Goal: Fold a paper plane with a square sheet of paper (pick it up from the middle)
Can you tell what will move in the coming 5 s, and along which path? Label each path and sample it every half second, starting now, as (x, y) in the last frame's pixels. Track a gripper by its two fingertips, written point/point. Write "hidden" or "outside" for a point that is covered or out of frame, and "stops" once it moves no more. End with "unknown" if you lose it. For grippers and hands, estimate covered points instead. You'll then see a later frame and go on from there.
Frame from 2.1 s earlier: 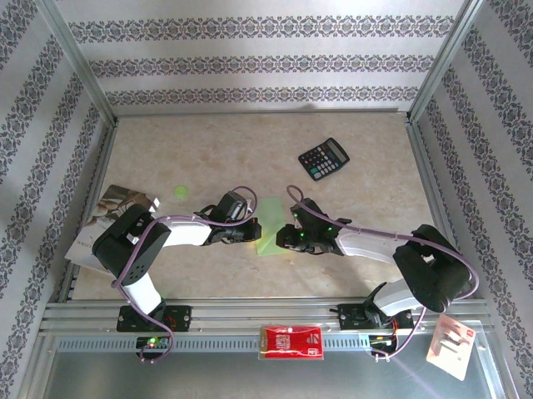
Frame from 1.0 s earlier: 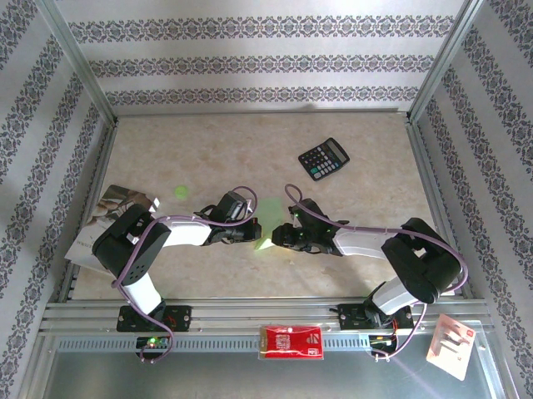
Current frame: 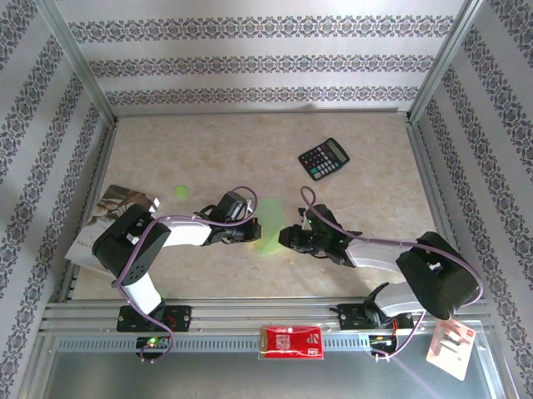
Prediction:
light green paper sheet: (271, 225) (272, 223) (284, 213) (286, 217) (269, 236) (269, 236) (269, 235) stops
robot's left gripper: (260, 234)/(260, 234) (259, 234)/(261, 234) (247, 204)/(257, 200) (223, 210)/(234, 204) (244, 222)/(250, 218) (262, 221)/(268, 218) stops
robot's right gripper: (279, 239)/(283, 240) (283, 240)/(284, 240) (296, 215)/(296, 215) (278, 244)/(278, 244) (263, 255)/(263, 255) (261, 255)/(261, 255) (261, 254)/(265, 253) (265, 249)/(265, 249) (269, 243)/(270, 242) stops

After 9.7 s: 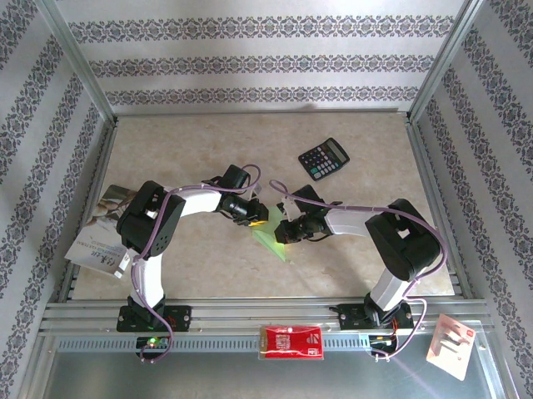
robot's left gripper: (263, 223)/(268, 222) (263, 223)/(268, 221) (263, 223)/(268, 221) (263, 223)/(268, 221) (262, 222)/(267, 221) (256, 209)/(262, 207) (259, 241)/(262, 240) (278, 251)/(279, 250) stops

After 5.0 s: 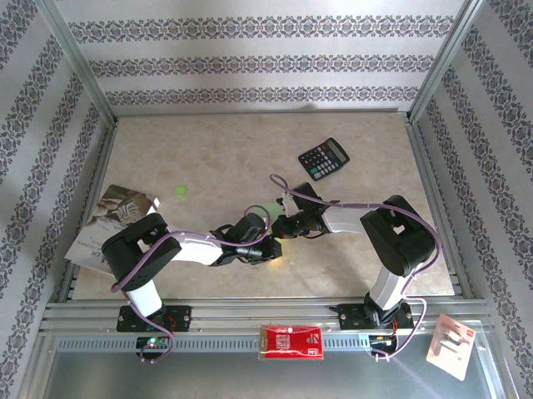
robot's left gripper: (281, 254)/(282, 253) (281, 256)/(283, 256) (281, 256)/(282, 256) (278, 254)/(280, 253) (264, 236)/(266, 235) (268, 230)/(270, 230) (262, 237)/(265, 237) stops

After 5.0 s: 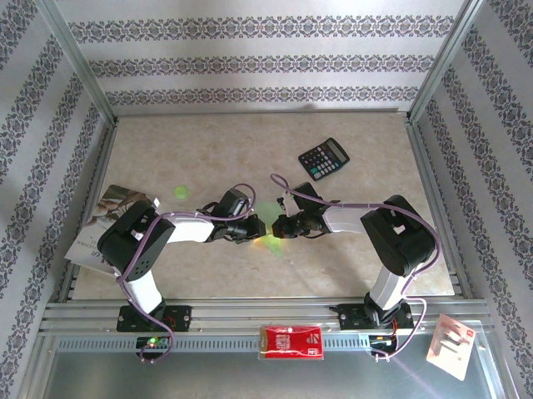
robot's right gripper: (274, 233)/(274, 233) (277, 229)/(281, 229) (267, 243)/(269, 243) (269, 250)/(269, 250) (271, 250)/(271, 250) (273, 253)/(273, 253) (281, 262)/(281, 262) (275, 251)/(275, 251) stops

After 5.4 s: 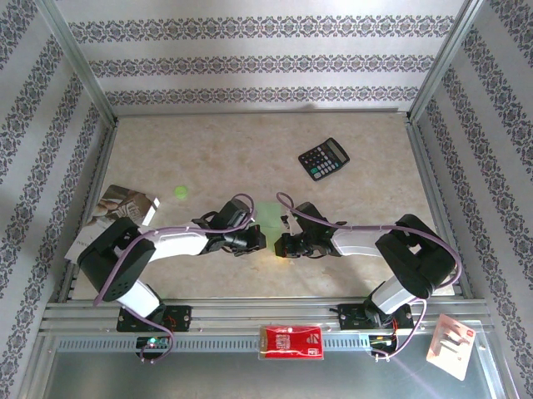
light green paper sheet: (269, 226) (269, 226) (269, 226) (269, 226) (269, 226) (269, 226) (269, 226) (269, 226) (272, 231) (275, 234) (275, 235)
robot's left gripper: (266, 246)/(266, 246) (269, 246)/(269, 246) (271, 247)/(271, 247) (268, 244)/(268, 244) (259, 234)/(259, 234) (267, 233)/(268, 233) (264, 238)/(265, 238) (256, 226)/(257, 226) (246, 219)/(249, 217) (240, 227)/(246, 223) (252, 232)/(259, 228)
robot's right gripper: (276, 253)/(276, 253) (276, 253)/(276, 253) (276, 253)/(276, 253) (276, 253)/(276, 253) (276, 253)/(276, 253) (276, 254)/(277, 254) (277, 254)/(277, 254) (277, 254)/(277, 254) (279, 255)/(279, 255) (284, 240)/(289, 239) (277, 245)/(282, 244)

